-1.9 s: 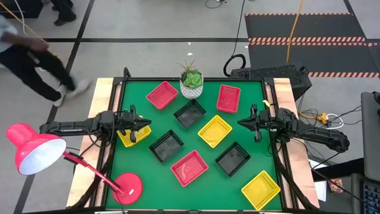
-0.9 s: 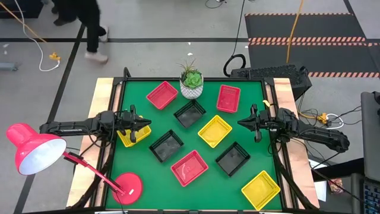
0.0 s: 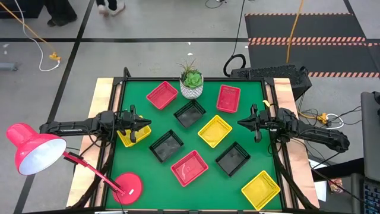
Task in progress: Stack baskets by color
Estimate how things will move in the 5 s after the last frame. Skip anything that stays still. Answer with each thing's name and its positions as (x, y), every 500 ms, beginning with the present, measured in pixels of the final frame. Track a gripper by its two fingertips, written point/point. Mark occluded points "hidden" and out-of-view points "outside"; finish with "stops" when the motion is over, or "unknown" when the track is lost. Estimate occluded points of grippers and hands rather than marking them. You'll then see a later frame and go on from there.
robot's left gripper: (152, 122)/(152, 123) (152, 122)/(152, 123) (150, 118)/(150, 120) (148, 110)/(148, 113) (149, 97)/(154, 108) (157, 98)/(162, 107) (158, 97)/(162, 105) (159, 99)/(163, 107) (159, 98)/(164, 106) (153, 97)/(158, 104) (159, 99)/(164, 106)
robot's right gripper: (237, 124)/(237, 124) (239, 121)/(239, 120) (236, 117)/(237, 112) (221, 109)/(225, 100) (212, 103)/(215, 94) (222, 107)/(225, 98) (225, 109)/(229, 100) stops

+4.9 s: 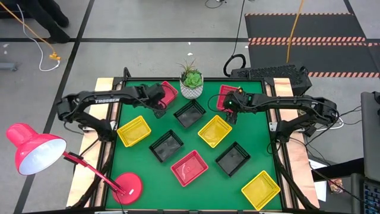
red plastic basket: (162, 95) (162, 95) (162, 92) (171, 91) (186, 97) (200, 107) (205, 105) (218, 97) (226, 94) stops
robot's left gripper: (157, 100)/(161, 107) (161, 100)/(166, 107) (161, 101)/(162, 102) (167, 103)/(167, 103) (182, 107)/(182, 107) (193, 119)/(193, 119) (195, 116)/(195, 121) (187, 102)/(188, 112) (189, 104)/(189, 111) (189, 91)/(188, 97) (174, 91)/(174, 97)
robot's right gripper: (226, 110)/(230, 101) (227, 110)/(230, 102) (227, 110)/(230, 102) (218, 109)/(219, 99) (205, 118)/(205, 107) (204, 119)/(203, 111) (210, 114)/(210, 114) (226, 104)/(226, 104) (238, 99)/(238, 99) stops

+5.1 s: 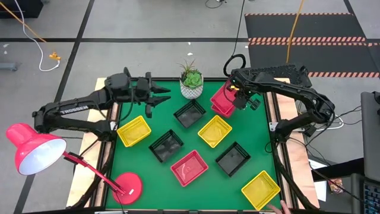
red plastic basket: (225, 103) (224, 105) (225, 104) (226, 103) (226, 102) (226, 102) (226, 102) (224, 99) (224, 98) stops
robot's left gripper: (171, 91)/(171, 97) (168, 94)/(168, 99) (168, 99)/(169, 104) (168, 104)/(169, 109) (168, 104)/(169, 110) (168, 104)/(169, 110) (168, 105)/(169, 110) (167, 106)/(168, 111) (167, 106)/(168, 111) (172, 115)/(173, 120) (179, 130)/(181, 135)
robot's right gripper: (237, 100)/(237, 100) (237, 101)/(237, 101) (238, 103)/(238, 103) (238, 110)/(238, 110) (236, 105)/(235, 103) (236, 102)/(236, 97) (238, 115)/(238, 111) (237, 106)/(238, 102) (235, 97)/(236, 93) (234, 98)/(236, 94) (221, 92)/(223, 88)

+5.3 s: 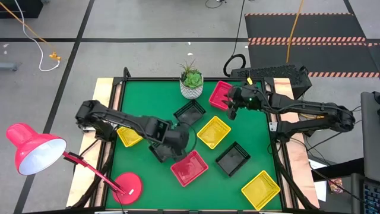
red plastic basket: (189, 168) (189, 168) (189, 168) (189, 168) (190, 168) (191, 165) (194, 156) (195, 145) (195, 143) (194, 133) (194, 122)
robot's left gripper: (180, 141)/(183, 146) (181, 153)/(182, 158) (184, 149)/(188, 157) (184, 150)/(188, 158) (187, 155)/(188, 158) (194, 156)/(194, 156) (194, 142)/(194, 142) (194, 132)/(194, 133) (194, 130)/(194, 130) (193, 115)/(193, 115) (191, 109)/(192, 110)
robot's right gripper: (222, 99)/(224, 95) (224, 108)/(227, 103) (224, 110)/(228, 102) (224, 109)/(228, 102) (224, 110)/(228, 102) (225, 110)/(228, 103) (224, 120)/(224, 112) (221, 134)/(219, 126) (218, 139)/(216, 131) (215, 140)/(213, 131) (204, 147)/(200, 138)

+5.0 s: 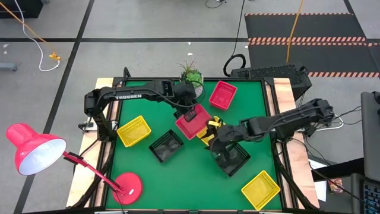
red plastic basket: (194, 122) (196, 125) (196, 126) (203, 116) (212, 104) (221, 91) (223, 90) (223, 94) stops
robot's left gripper: (191, 109)/(192, 110) (194, 113)/(194, 113) (195, 114)/(195, 115) (195, 112)/(195, 114) (191, 106)/(193, 113) (192, 112)/(192, 117) (193, 111)/(193, 116) (193, 109)/(193, 115) (193, 112)/(193, 118) (193, 115)/(193, 121) (193, 115)/(193, 121)
robot's right gripper: (204, 147)/(200, 138) (203, 142)/(200, 135) (206, 136)/(203, 129) (207, 128)/(207, 128) (216, 115)/(216, 115) (230, 96)/(230, 96) (233, 94)/(233, 94) (233, 96)/(233, 96) (233, 98)/(233, 98) (229, 100)/(229, 100) (230, 98)/(229, 96)

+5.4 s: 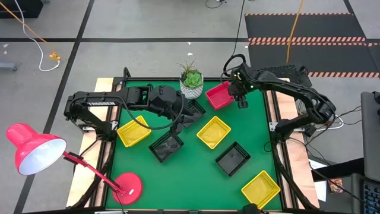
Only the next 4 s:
robot's left gripper: (193, 115)/(193, 121) (193, 113)/(194, 118) (199, 111)/(200, 117) (204, 118)/(205, 123) (201, 122)/(201, 128) (201, 128)/(201, 133) stops
robot's right gripper: (230, 97)/(229, 91) (226, 95)/(227, 90) (219, 107)/(220, 104) (218, 116)/(218, 112) (217, 122)/(216, 118) (217, 129)/(216, 124) (217, 131)/(216, 126) (216, 127)/(216, 123) (215, 127)/(215, 122)

